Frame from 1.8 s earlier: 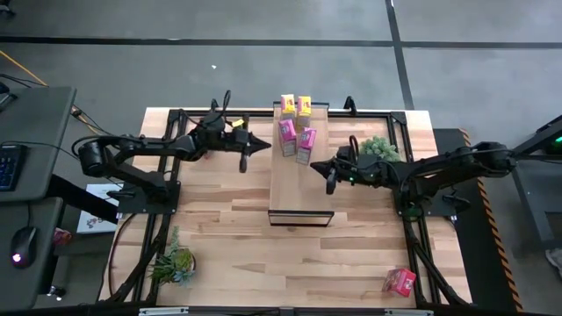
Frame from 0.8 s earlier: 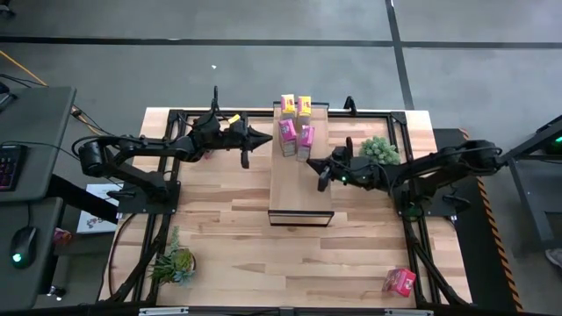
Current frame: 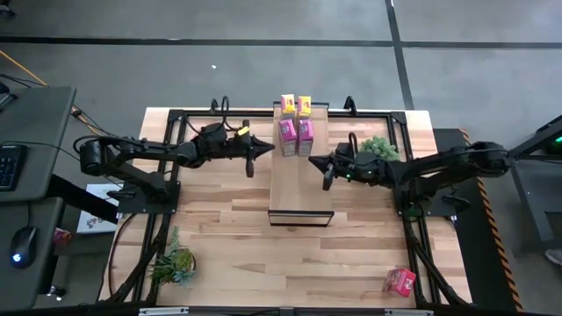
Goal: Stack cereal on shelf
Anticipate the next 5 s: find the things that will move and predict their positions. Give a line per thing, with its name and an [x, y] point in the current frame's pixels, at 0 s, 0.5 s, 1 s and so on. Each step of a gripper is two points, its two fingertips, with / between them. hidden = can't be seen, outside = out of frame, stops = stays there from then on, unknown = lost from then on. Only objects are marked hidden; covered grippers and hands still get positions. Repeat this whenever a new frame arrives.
robot's left gripper: [275, 147]/[275, 147] [278, 134]/[278, 134] [279, 133]/[279, 133] [260, 145]/[260, 145] [248, 152]/[248, 152] [245, 144]/[245, 144] [243, 134]/[243, 134] [248, 134]/[248, 134] [253, 133]/[253, 133] stops
robot's right gripper: [308, 159]/[308, 159] [318, 161]/[318, 161] [319, 165]/[319, 165] [321, 158]/[321, 158] [320, 165]/[325, 153] [357, 198]/[373, 194] [380, 251]/[400, 249] [381, 289]/[401, 289] [395, 293]/[416, 292] [399, 293]/[418, 289] [393, 290]/[411, 283]

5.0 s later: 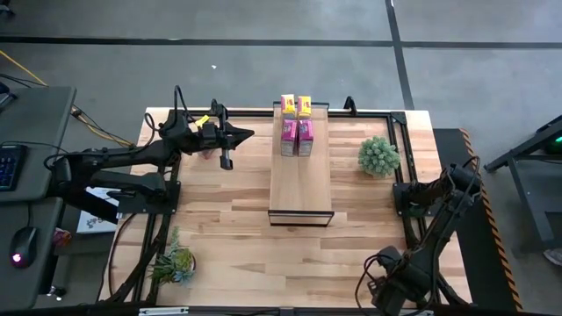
red cereal box: hidden hidden [388, 275] [383, 272] [379, 268] [379, 269] [379, 269] [379, 272] [367, 259] [354, 251] hidden
robot's right gripper: [393, 290]/[411, 283] [387, 283]/[404, 276] [378, 276]/[394, 268] [374, 276]/[390, 268] [386, 295]/[401, 289] [401, 294]/[401, 294] [402, 294]/[402, 294] [405, 291]/[405, 291] [395, 270]/[395, 270] [366, 237]/[366, 237] [342, 236]/[342, 236]

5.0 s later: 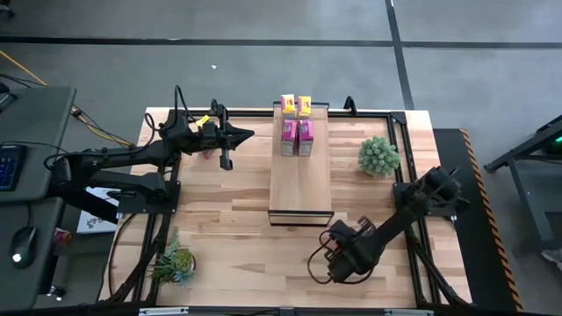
red cereal box: hidden hidden [353, 248] [356, 254] [356, 257] [353, 257] [338, 259] [327, 261] stops
robot's left gripper: [254, 132]/[254, 132] [254, 132]/[254, 132] [254, 132]/[254, 132] [254, 132]/[254, 132] [254, 132]/[254, 132] [254, 132]/[254, 132] [254, 132]/[254, 132] [254, 132]/[254, 132] [254, 132]/[254, 132] [256, 142]/[256, 142] [256, 146]/[256, 146]
robot's right gripper: [342, 236]/[342, 236] [338, 254]/[338, 254] [357, 232]/[357, 232] [333, 242]/[333, 242] [368, 252]/[368, 252] [379, 258]/[379, 258] [358, 255]/[358, 255] [352, 254]/[352, 254] [349, 250]/[349, 250] [348, 249]/[348, 249] [339, 263]/[339, 263]

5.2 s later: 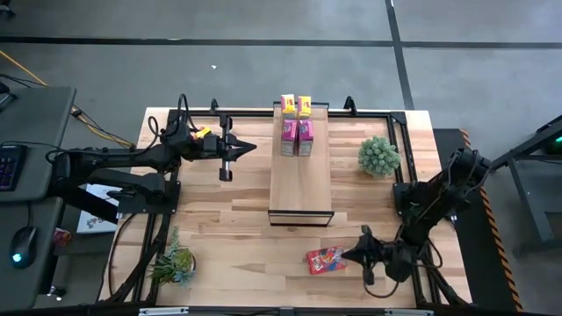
red cereal box: [327, 261] [328, 261] [347, 263] [347, 262] [335, 261] stops
robot's right gripper: [342, 258]/[342, 258] [343, 259]/[343, 259] [352, 263]/[352, 263] [351, 262]/[351, 262] [351, 263]/[351, 263] [351, 263]/[351, 263] [354, 259]/[354, 259] [343, 202]/[343, 202] [329, 195]/[332, 178] [325, 221]/[341, 214] [329, 259]/[349, 257]

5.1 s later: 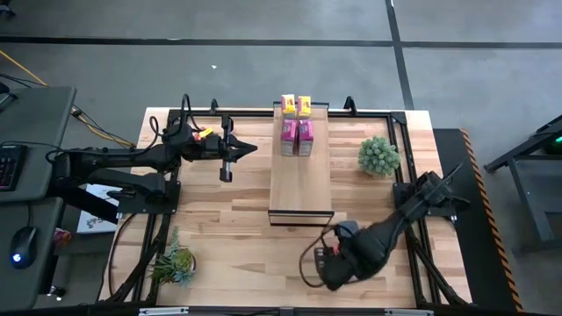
red cereal box: [335, 261] [335, 261] [335, 261] [335, 261] hidden hidden hidden [301, 195] [312, 171] [316, 162] [313, 165]
robot's right gripper: [332, 260]/[353, 259] [332, 256]/[352, 257] [328, 258]/[348, 259] [329, 261]/[348, 262] [327, 258]/[346, 258] [332, 262]/[343, 262] [301, 281]/[308, 275] [298, 220]/[304, 212] [315, 164]/[323, 160] stops

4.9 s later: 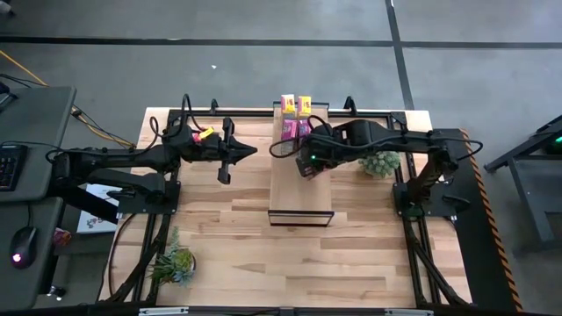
robot's right gripper: [312, 163]/[321, 159] [311, 162]/[320, 159] [309, 163]/[319, 158] [306, 163]/[318, 156] [303, 158]/[313, 149] [322, 153]/[326, 148] [354, 149]/[354, 149] [326, 170]/[326, 170] [319, 171]/[319, 171] [317, 174]/[317, 174] [316, 180]/[316, 180]

